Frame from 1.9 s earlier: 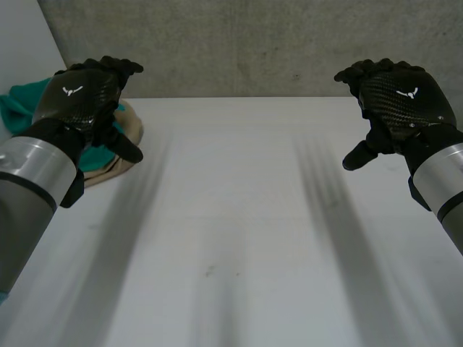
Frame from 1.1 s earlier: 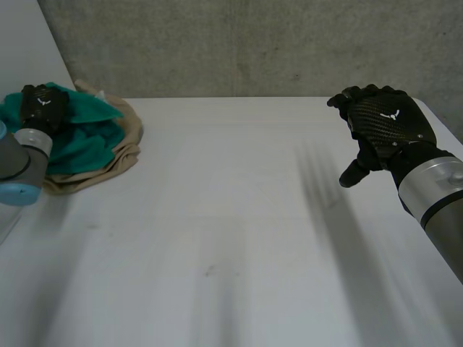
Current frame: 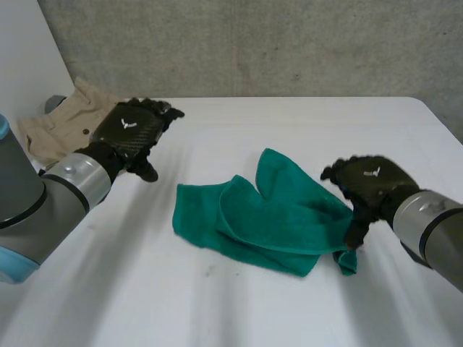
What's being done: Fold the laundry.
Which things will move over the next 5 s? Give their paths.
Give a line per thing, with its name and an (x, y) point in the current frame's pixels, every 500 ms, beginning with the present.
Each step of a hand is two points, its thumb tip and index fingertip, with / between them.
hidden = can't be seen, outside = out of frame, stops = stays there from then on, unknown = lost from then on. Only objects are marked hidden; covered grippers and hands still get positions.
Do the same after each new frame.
green towel: (266, 216) (266, 216) (269, 217) (231, 40) (217, 108) (207, 164) (209, 173) (239, 194) (257, 205) stops
left robot hand: (153, 178)/(182, 114) (218, 237)/(247, 191) (215, 214)/(237, 187) outside outside (161, 192)/(187, 139) (165, 203)/(192, 147) (182, 234)/(208, 168) (156, 268)/(183, 203) (149, 275)/(172, 220) (153, 270)/(173, 225)
right robot hand: (351, 245)/(323, 176) (349, 280)/(327, 210) (343, 236)/(327, 200) outside outside (288, 208)/(276, 149) (293, 182)/(287, 152) (344, 186)/(331, 157) (373, 201)/(353, 163) (370, 205)/(349, 168) (368, 207)/(348, 170)

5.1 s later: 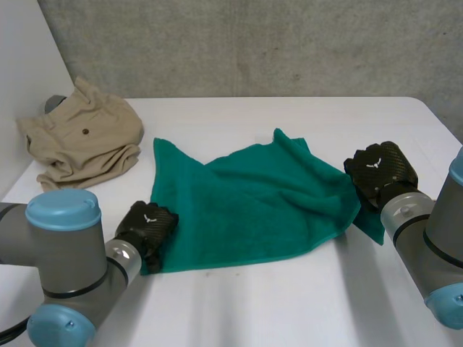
green towel: (256, 205) (255, 198) (254, 191) (253, 184) (257, 51) (246, 163) (249, 221) (250, 232) (254, 222) (257, 182) (254, 200)
left robot hand: (154, 269)/(174, 226) (142, 229)/(159, 191) (130, 190)/(144, 155) (118, 150)/(130, 120) (98, 74)/(103, 48) (103, 213)/(116, 185) (96, 240)/(116, 209) (99, 251)/(124, 214) (86, 229)/(109, 190) (78, 171)/(95, 134) (73, 214)/(95, 175)
right robot hand: (368, 207)/(348, 171) (371, 185)/(353, 154) (373, 163)/(359, 137) (375, 141)/(364, 121) (383, 51)/(371, 23) (370, 181)/(357, 160) (408, 232)/(381, 198) (407, 263)/(387, 227) (431, 220)/(406, 190) (446, 161)/(419, 134) (449, 193)/(421, 166)

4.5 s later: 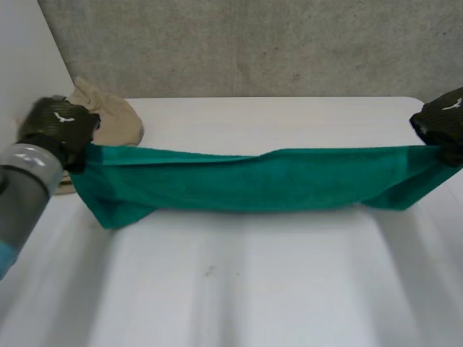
green towel: (257, 181) (254, 200) (252, 220) (253, 237) (257, 215) (257, 213) (258, 213) (283, 216) (299, 221) (259, 232) (260, 242)
left robot hand: (78, 169)/(95, 132) (72, 216)/(95, 177) (67, 262)/(95, 222) (68, 273)/(95, 233) (118, 193)/(127, 167) (130, 195)/(140, 158) (115, 226)/(127, 164) (116, 230)/(128, 167) (115, 226)/(128, 161) (125, 227)/(139, 162) (131, 224)/(145, 157)
right robot hand: (446, 159)/(420, 132) (449, 194)/(421, 168) (452, 229)/(422, 204) (451, 242)/(420, 217) (385, 180)/(373, 159) (387, 173)/(373, 121) (396, 254)/(375, 205) (448, 219)/(434, 187) (332, 182)/(296, 141) (338, 277)/(306, 218) (305, 226)/(271, 182)

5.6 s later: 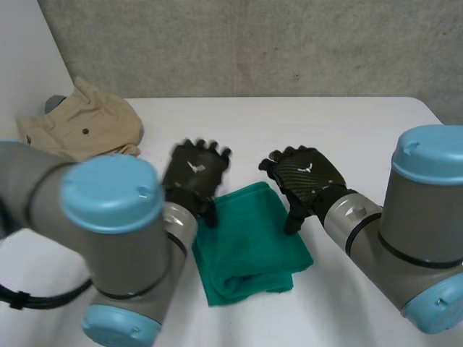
green towel: (249, 244) (247, 247) (246, 246) (245, 246) (243, 246) (250, 246) (272, 217) (351, 166) (425, 155) (431, 160) (431, 160)
left robot hand: (212, 224)/(227, 153) (217, 286)/(228, 223) (218, 225)/(240, 149) (217, 214)/(251, 136) (216, 220)/(250, 143) (216, 223)/(250, 147) (215, 223)/(250, 146) (214, 222)/(249, 143) (214, 225)/(248, 147) (200, 198)/(229, 118) (137, 160)/(156, 90)
right robot hand: (289, 230)/(262, 166) (281, 266)/(260, 213) (308, 242)/(291, 180) (296, 286)/(280, 222) (282, 293)/(267, 231) (286, 267)/(277, 228) (308, 223)/(299, 193) (387, 163)/(380, 142) (456, 153)/(454, 135) outside outside

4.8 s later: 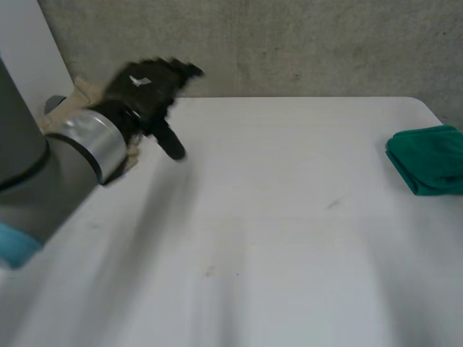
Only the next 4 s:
khaki shorts: (82, 138) (82, 138) (187, 196) (263, 242) (276, 253) (259, 250) (230, 221) (252, 224) (252, 224)
left robot hand: (179, 156)/(200, 73) (74, 166)/(90, 116) (198, 205)/(219, 147) (228, 227)/(254, 162) (178, 235)/(201, 177) (151, 190)/(161, 147) (221, 105)/(232, 61) (258, 180)/(289, 105) (158, 196)/(179, 115)
right robot hand: outside (305, 211)/(274, 147) (342, 196)/(317, 128) (365, 201)/(340, 132) (359, 264)/(319, 192) (358, 281)/(312, 208) (375, 244)/(341, 172) (396, 212)/(373, 142) (332, 230)/(306, 182)

